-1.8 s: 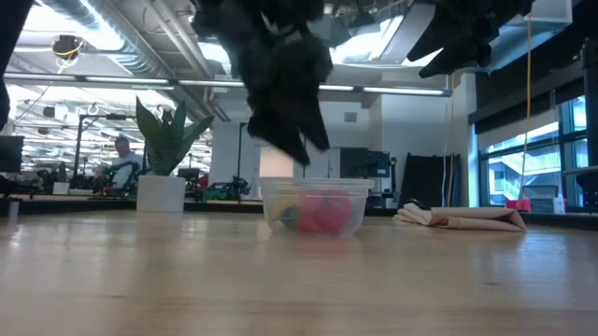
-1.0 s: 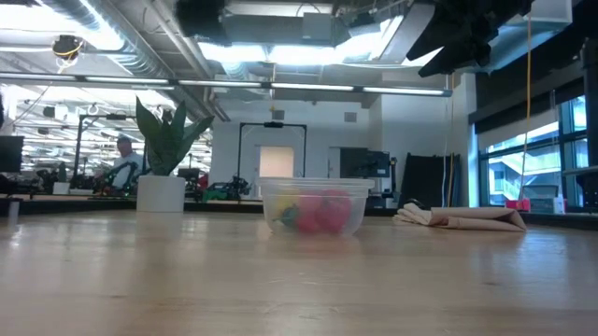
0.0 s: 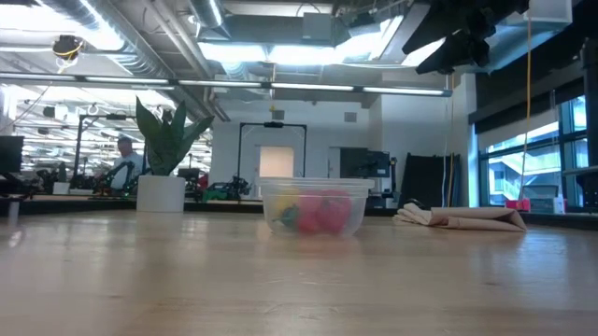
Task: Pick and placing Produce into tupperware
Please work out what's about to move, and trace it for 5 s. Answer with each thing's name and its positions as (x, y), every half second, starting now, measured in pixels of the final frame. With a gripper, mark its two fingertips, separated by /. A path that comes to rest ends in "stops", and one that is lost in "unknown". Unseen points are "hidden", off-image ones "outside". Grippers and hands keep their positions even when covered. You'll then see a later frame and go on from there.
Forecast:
robot's left gripper: outside outside outside outside outside outside (92, 78)/(93, 69) (304, 23)/(305, 16) (314, 138)/(317, 135) (307, 194)/(310, 193) (304, 195)/(313, 190)

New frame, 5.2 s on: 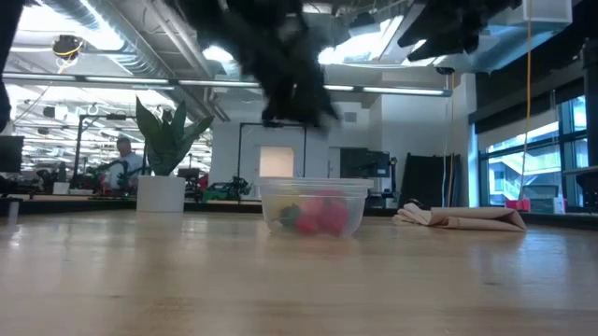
robot's left gripper: (328, 138)/(339, 128) (288, 4)/outside (258, 2)/outside (210, 18)/(217, 11) (171, 66)/(177, 59) (156, 89)/(162, 82) (153, 99)/(160, 92) (158, 105)/(165, 98) stops
robot's right gripper: (399, 46)/(408, 63) (384, 55)/(398, 60) (422, 41)/(439, 45) (448, 59)/(465, 63) (456, 84)/(474, 89) (469, 84)/(487, 93) (470, 91)/(488, 99) (461, 108)/(478, 118) (459, 114)/(476, 124) stops

